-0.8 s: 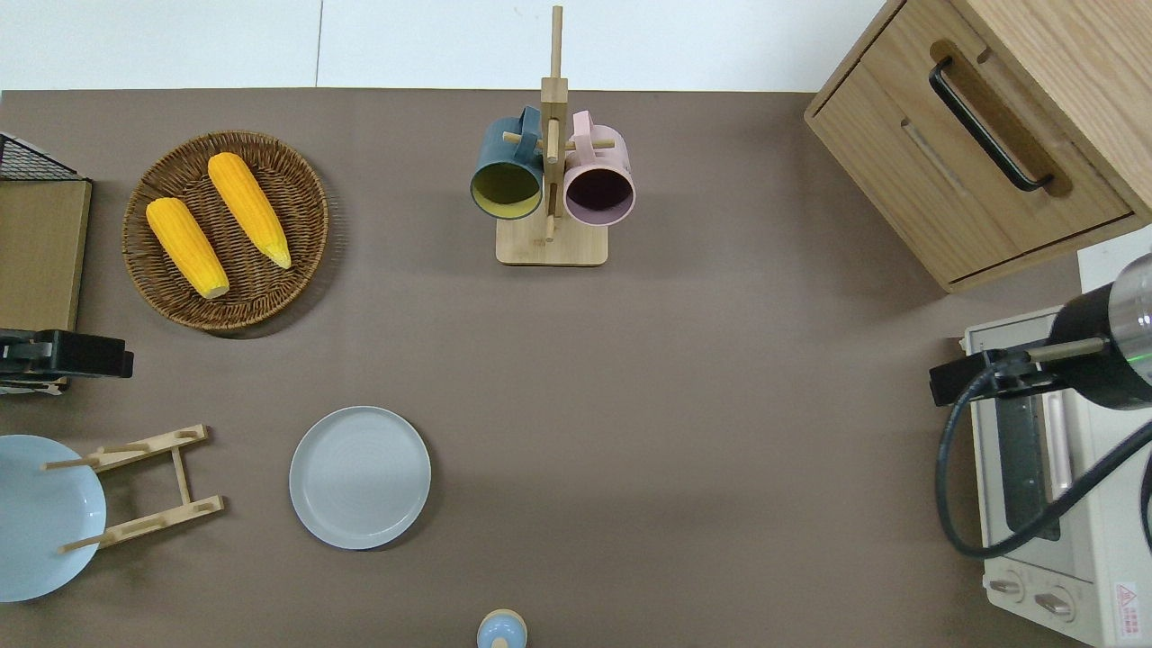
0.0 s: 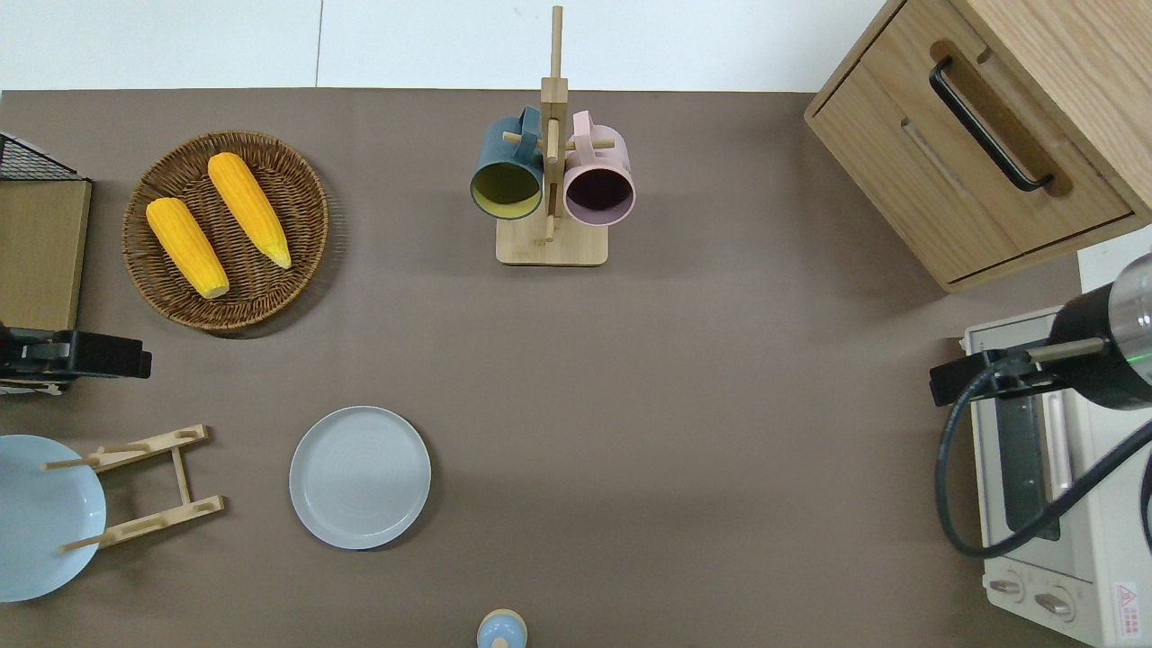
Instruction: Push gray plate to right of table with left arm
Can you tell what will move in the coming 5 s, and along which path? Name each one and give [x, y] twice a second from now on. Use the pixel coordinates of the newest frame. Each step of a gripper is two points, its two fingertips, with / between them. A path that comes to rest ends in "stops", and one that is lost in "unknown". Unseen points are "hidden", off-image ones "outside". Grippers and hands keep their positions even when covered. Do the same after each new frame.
robot's left gripper: [144, 367]/[40, 368] [145, 377]/[42, 379] [168, 386]/[70, 388] [205, 385]/[117, 387] [245, 405]/[166, 408] [279, 430]/[209, 431] [311, 459]/[246, 458] [319, 464]/[256, 463] [318, 466]/[266, 465] [297, 465]/[296, 465] [298, 464]/[297, 464]

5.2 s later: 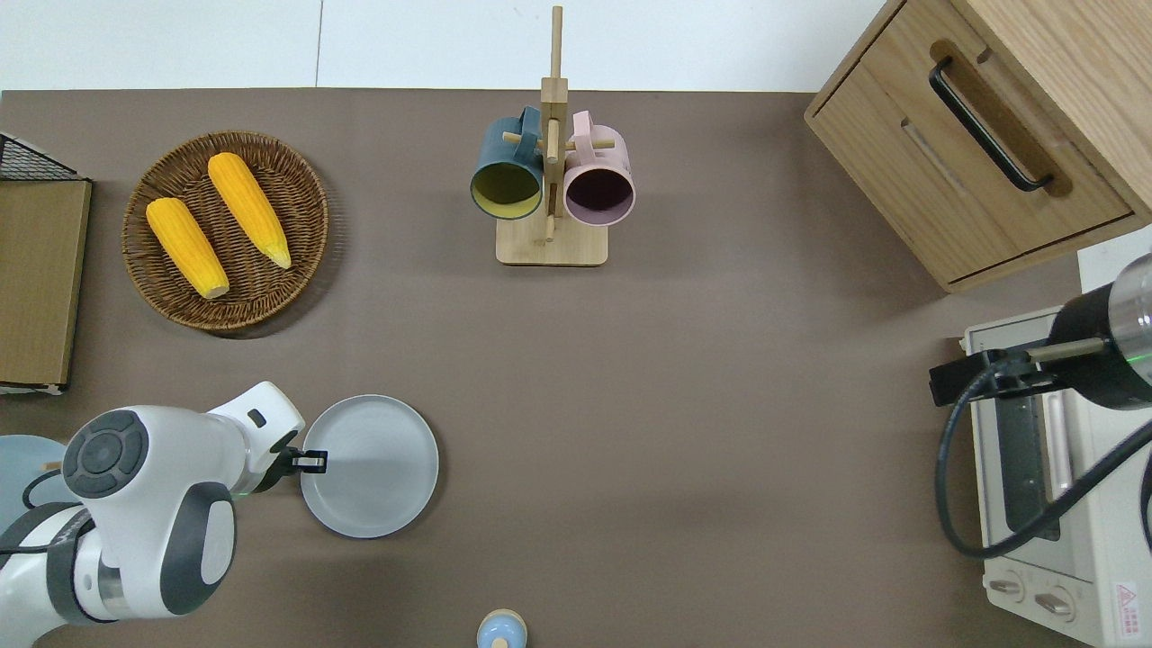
gray plate: [369, 466] [423, 463] [522, 459] [617, 446] [676, 445] [696, 448] stops
robot's left gripper: [305, 463]/[305, 463] [358, 462]/[357, 462] [454, 466]/[453, 466] [560, 453]/[559, 453] [614, 457]/[614, 457] [633, 462]/[630, 463] [662, 460]/[614, 471] [665, 461]/[603, 475] [631, 460]/[563, 470] [555, 446]/[483, 452] [434, 429]/[357, 432]

